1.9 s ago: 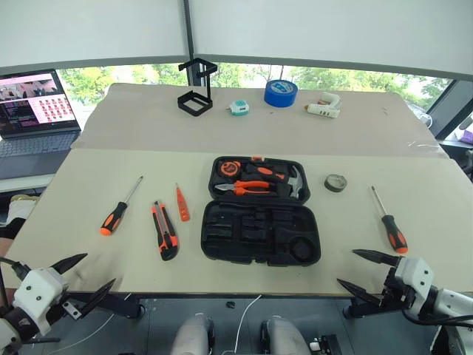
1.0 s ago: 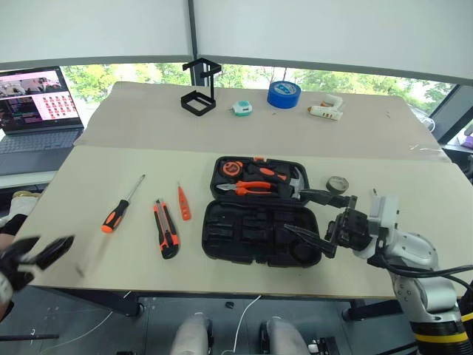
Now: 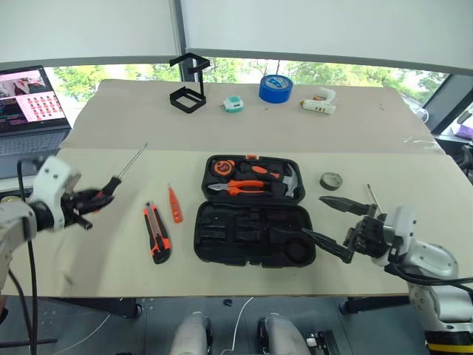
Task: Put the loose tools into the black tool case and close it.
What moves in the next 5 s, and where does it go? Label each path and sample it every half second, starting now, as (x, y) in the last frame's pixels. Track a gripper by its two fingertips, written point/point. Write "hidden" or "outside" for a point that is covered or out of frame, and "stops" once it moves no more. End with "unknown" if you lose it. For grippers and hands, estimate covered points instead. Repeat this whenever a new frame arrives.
orange and black screwdriver: (115, 182) (250, 206) (245, 209) (246, 209) (245, 210) (246, 211) (245, 212) (244, 212) stops
orange and black screwdriver: (387, 223) (386, 223) (388, 223) (390, 224) (389, 224) (390, 224) (389, 224) (386, 222) (385, 221) (389, 211) (343, 191)
left gripper: (101, 192)/(114, 197) (232, 203)/(231, 209) (235, 206)/(234, 213) (238, 205)/(237, 214) (243, 204)/(241, 212) (248, 207)/(247, 212) (194, 192)/(208, 223) (164, 215)/(178, 249) (187, 223)/(196, 266) (211, 219)/(215, 264) (183, 204)/(198, 241)
right gripper: (319, 198)/(302, 229) (348, 198)/(330, 229) (347, 201)/(327, 231) (340, 202)/(320, 232) (334, 202)/(315, 232) (331, 200)/(312, 229) (381, 217)/(356, 239) (420, 224)/(387, 238) (419, 229)/(392, 236) (407, 221)/(389, 225) (359, 195)/(350, 205)

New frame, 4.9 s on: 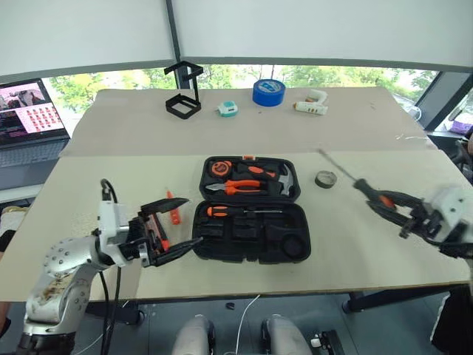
orange and black screwdriver: (362, 186) (265, 210) (267, 216) (271, 219) (270, 222) stops
left gripper: (189, 200)/(204, 238) (160, 221)/(176, 254) (164, 219)/(180, 253) (167, 218)/(183, 253) (169, 219)/(185, 254) (173, 221)/(188, 256) (179, 221)/(194, 256) (155, 221)/(174, 251) (80, 243)/(112, 259) (125, 218)/(148, 222) (157, 204)/(175, 203)
right gripper: (377, 192)/(367, 202) (285, 206)/(282, 217) (285, 210)/(284, 224) (288, 211)/(288, 226) (285, 208)/(284, 233) (275, 210)/(274, 225) (263, 216)/(262, 220) (266, 210)/(266, 220) (302, 200)/(294, 231) (305, 186)/(297, 220) (305, 176)/(296, 213)

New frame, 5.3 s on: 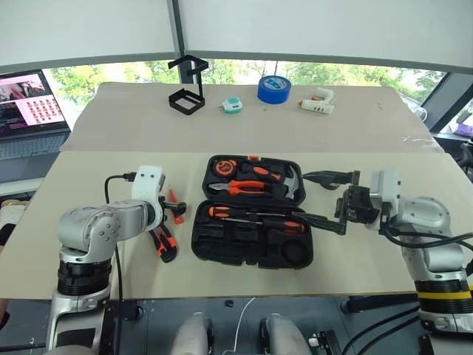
orange voltage tester pen: (175, 206) (176, 202) (161, 173) (191, 189) (216, 212) (230, 226) stops
left gripper: (164, 205)/(182, 208) (171, 206)/(181, 207) (157, 172)/(166, 177) (186, 187)/(191, 195) (211, 209)/(211, 218) (228, 220)/(226, 229) (239, 211)/(237, 219) (233, 218)/(231, 224) (233, 223)/(231, 229) (195, 228)/(202, 241) (87, 261)/(118, 275)
right gripper: (302, 176)/(291, 213) (305, 177)/(294, 214) (310, 182)/(300, 219) (313, 193)/(304, 229) (316, 206)/(306, 242) (317, 212)/(308, 248) (316, 208)/(306, 243) (316, 203)/(304, 236) (317, 200)/(304, 233) (323, 202)/(311, 234) (335, 212)/(326, 247)

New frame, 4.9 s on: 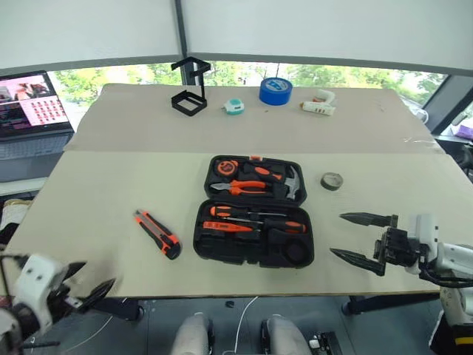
orange and black utility knife: (158, 234) (158, 234) (159, 233) (161, 231) (128, 218) (222, 236) (244, 246) stops
left gripper: (86, 262)/(116, 279) (91, 256)/(125, 262) (124, 244)/(150, 243) (154, 235)/(169, 231) (120, 225)/(138, 223) (213, 232)/(213, 248) (232, 240)/(230, 255) (234, 239)/(233, 257) (249, 234)/(247, 256) (248, 234)/(247, 239) (253, 246)/(250, 250)
right gripper: (339, 215)/(330, 249) (316, 199)/(312, 240) (301, 190)/(297, 232) (290, 185)/(285, 226) (293, 192)/(290, 232) (319, 228)/(318, 269) (327, 241)/(324, 283) (328, 237)/(322, 278) (323, 230)/(317, 269) (324, 225)/(316, 262) (323, 223)/(313, 259)

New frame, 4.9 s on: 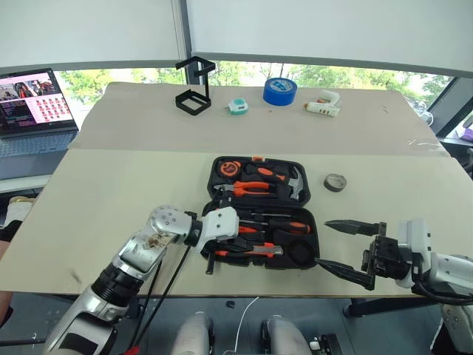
black electrical tape roll: (335, 182) (329, 184) (331, 183) (328, 181) (328, 179) (326, 178) (308, 200) (295, 231) (301, 246) (300, 250) (299, 251)
left gripper: (253, 246)/(251, 250) (249, 246)/(247, 251) (183, 189)/(205, 214) (189, 192)/(203, 224) (203, 195)/(214, 230) (207, 200)/(219, 236) (206, 216)/(214, 256) (206, 230)/(211, 274) (211, 227)/(217, 270) (195, 217)/(204, 253) (197, 209)/(200, 218)
right gripper: (324, 223)/(314, 259) (319, 223)/(310, 260) (389, 223)/(363, 240) (374, 183)/(349, 202) (346, 171)/(328, 190) (329, 175)/(318, 190) (308, 199)/(299, 213) (296, 231)/(289, 245) (305, 245)/(297, 259) (310, 239)/(313, 257) (308, 210)/(310, 216)

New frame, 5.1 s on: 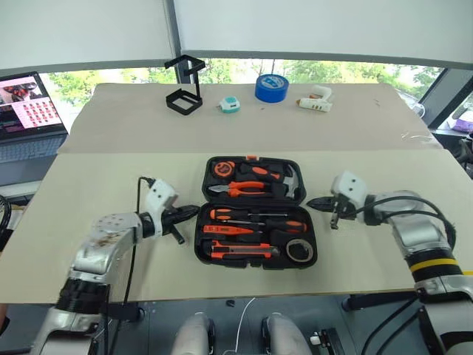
orange and black screwdriver: (242, 214) (254, 219) (250, 218) (250, 218) (248, 213) (246, 207) (233, 213) stops
orange and black screwdriver: (270, 224) (282, 226) (278, 226) (278, 226) (276, 219) (273, 213) (260, 219) stops
orange voltage tester pen: (230, 230) (242, 237) (239, 236) (239, 237) (238, 229) (236, 222) (222, 230) stops
orange and black utility knife: (241, 251) (256, 256) (252, 255) (252, 256) (251, 247) (250, 238) (235, 248) stops
black electrical tape roll: (299, 251) (314, 251) (311, 249) (311, 250) (310, 240) (308, 230) (292, 239) (286, 236) (290, 237) stops
black plastic tool case: (255, 214) (267, 217) (264, 217) (264, 217) (262, 207) (260, 197) (244, 206) (239, 208) stops
left gripper: (198, 207)/(200, 211) (220, 209)/(220, 214) (173, 188)/(189, 197) (213, 192)/(214, 196) (210, 186)/(211, 190) (207, 179)/(208, 184) (188, 191)/(189, 196) (171, 198)/(181, 207) (164, 190)/(183, 202) (199, 186)/(199, 191) (200, 190)/(200, 195)
right gripper: (307, 203)/(308, 206) (302, 205)/(304, 209) (333, 177)/(317, 191) (297, 186)/(296, 190) (297, 180)/(296, 185) (297, 174)/(296, 179) (308, 194)/(304, 205) (320, 196)/(308, 213) (328, 185)/(310, 203) (287, 176)/(285, 180) (276, 180)/(275, 185)

